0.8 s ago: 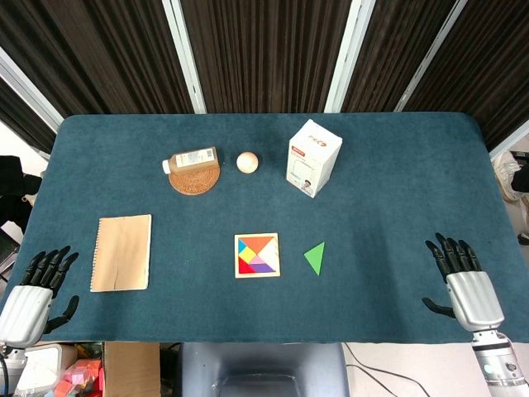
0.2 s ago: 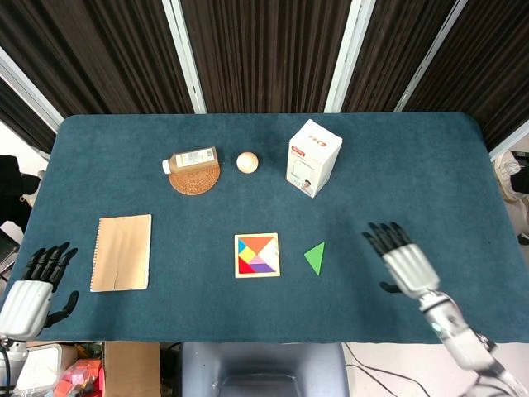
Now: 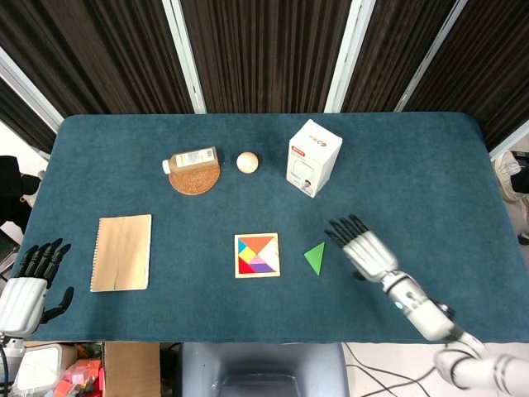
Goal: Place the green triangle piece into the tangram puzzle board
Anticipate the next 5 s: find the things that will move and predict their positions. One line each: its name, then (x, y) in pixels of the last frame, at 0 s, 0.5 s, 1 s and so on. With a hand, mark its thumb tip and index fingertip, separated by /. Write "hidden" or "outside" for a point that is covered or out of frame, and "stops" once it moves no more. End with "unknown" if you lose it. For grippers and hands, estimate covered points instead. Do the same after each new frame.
green triangle piece: (315, 257) (315, 257) (314, 258) (307, 257) hidden (270, 253) stops
left robot hand: (71, 288)/(70, 245) (68, 285)/(66, 242) (66, 285)/(64, 242) (67, 286)/(65, 242) (64, 286)/(61, 242) (60, 285)/(56, 241) stops
right robot hand: (355, 275)/(325, 231) (322, 262)/(300, 230) (308, 257)/(289, 230) (301, 254)/(283, 227) (278, 254)/(258, 226) (263, 257)/(238, 232) (262, 258)/(236, 234) (264, 257)/(238, 232) (265, 256)/(240, 231) (269, 273)/(246, 249) (272, 273)/(249, 251)

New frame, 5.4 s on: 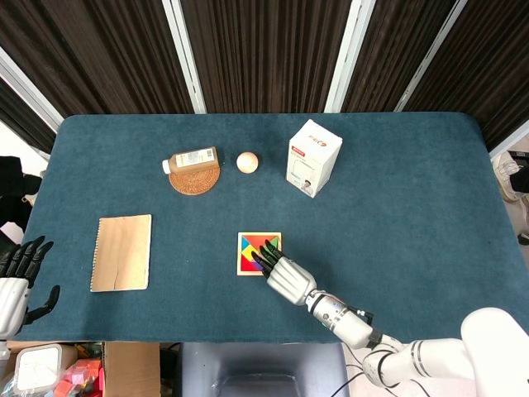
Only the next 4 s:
right robot hand: (274, 274)/(251, 252) (277, 270)/(257, 250) (274, 274)/(253, 253) (277, 271)/(257, 251) (277, 265)/(260, 248) (275, 262)/(261, 245) (277, 263)/(262, 247) (299, 266)/(279, 242) (329, 269)/(303, 232)

